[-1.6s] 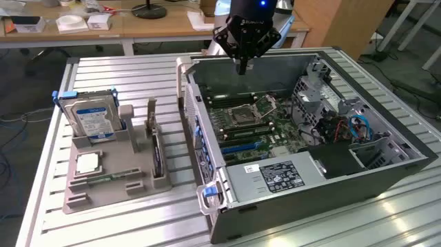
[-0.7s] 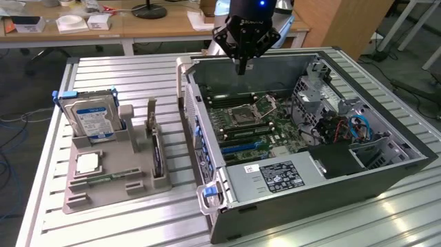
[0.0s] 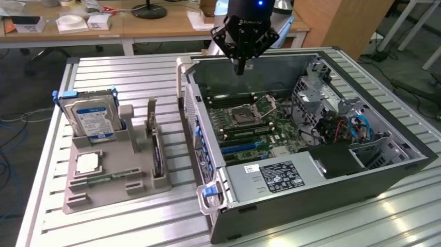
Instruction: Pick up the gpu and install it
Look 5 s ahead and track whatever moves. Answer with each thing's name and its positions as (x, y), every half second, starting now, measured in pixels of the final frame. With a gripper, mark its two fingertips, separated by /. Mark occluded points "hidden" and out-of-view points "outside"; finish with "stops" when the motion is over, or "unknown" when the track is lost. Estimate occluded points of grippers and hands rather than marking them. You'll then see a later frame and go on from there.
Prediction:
gripper: (238, 73)/(238, 73) (237, 73)/(237, 73) (236, 74)/(236, 74) (234, 74)/(234, 74) (233, 74)/(233, 74) (231, 74)/(231, 74) (230, 74)/(229, 74) (228, 74)/(228, 74) (227, 74)/(227, 74) (225, 74)/(225, 74) (223, 75)/(223, 75)

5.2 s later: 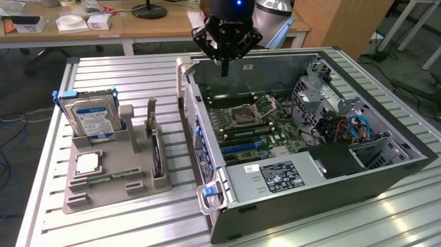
gripper: (222, 75)/(222, 75) (221, 75)/(221, 75) (219, 75)/(219, 75) (217, 75)/(217, 75) (215, 75)/(215, 75) (213, 76)/(213, 76) (211, 76)/(211, 76) (209, 76)/(209, 76) (206, 76)/(206, 76) (204, 76)/(203, 76) (201, 77)/(201, 77)

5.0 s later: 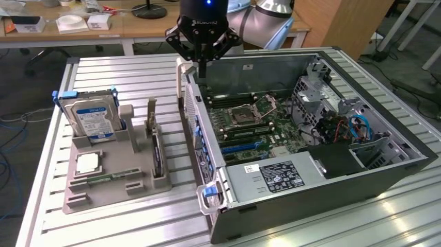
gripper: (201, 77)/(201, 77) (199, 77)/(198, 77) (196, 77)/(196, 77) (194, 77)/(194, 77) (192, 77)/(192, 77) (189, 78)/(189, 78) (187, 78)/(187, 78) (185, 78)/(185, 78) (183, 78)/(183, 78) (180, 78)/(180, 78) (178, 79)/(178, 79)

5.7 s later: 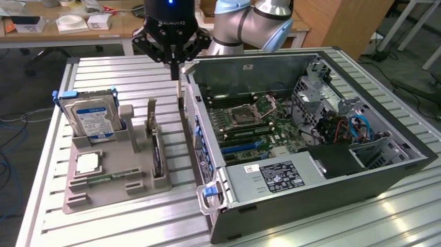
gripper: (175, 79)/(175, 79) (172, 79)/(172, 79) (170, 79)/(170, 79) (168, 80)/(168, 80) (165, 80)/(165, 80) (163, 80)/(162, 80) (159, 80)/(159, 80) (155, 81)/(155, 81) (150, 81)/(149, 81) (143, 82)/(143, 82) (136, 82)/(136, 82)

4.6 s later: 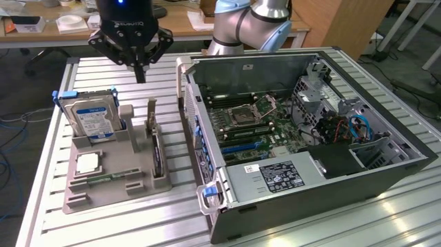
gripper: (142, 82)/(142, 82) (135, 83)/(135, 83) (135, 82)/(135, 83) (135, 82)/(135, 83) (135, 83)/(135, 83) (139, 82)/(130, 83) (146, 81)/(124, 83) (148, 81)/(120, 83) (148, 83)/(120, 85) (149, 87)/(120, 90) (149, 93)/(121, 95)

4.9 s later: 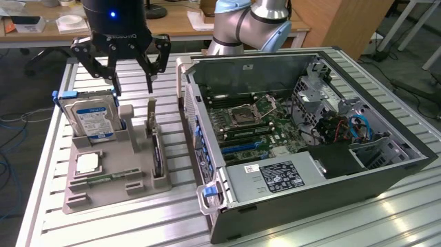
gripper: (149, 92)/(121, 95) (150, 96)/(122, 99) (151, 101)/(123, 104) (151, 106)/(124, 109) (152, 110)/(125, 113) (153, 114)/(126, 117) (157, 114)/(130, 118) (159, 115)/(133, 119) (160, 117)/(134, 120) (160, 118)/(135, 122) (161, 120)/(135, 123)

